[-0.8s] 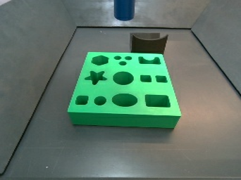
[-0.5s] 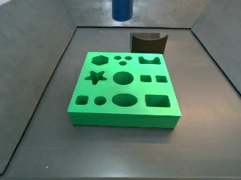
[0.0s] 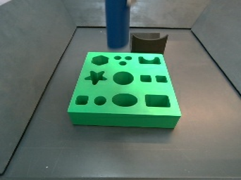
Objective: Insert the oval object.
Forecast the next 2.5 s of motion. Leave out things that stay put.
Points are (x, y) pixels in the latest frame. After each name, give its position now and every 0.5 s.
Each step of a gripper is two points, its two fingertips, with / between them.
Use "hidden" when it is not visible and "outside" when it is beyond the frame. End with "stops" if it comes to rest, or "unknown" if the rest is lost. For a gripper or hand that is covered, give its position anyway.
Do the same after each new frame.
blue oval peg: (117, 20) (118, 50) (120, 73) (127, 71) (128, 75) (127, 80)
robot gripper: (130, 5)/(106, 1) (130, 41)/(107, 35) (131, 71)/(110, 62) (136, 72)/(119, 57) (133, 80)/(124, 60) (128, 87)/(125, 65)

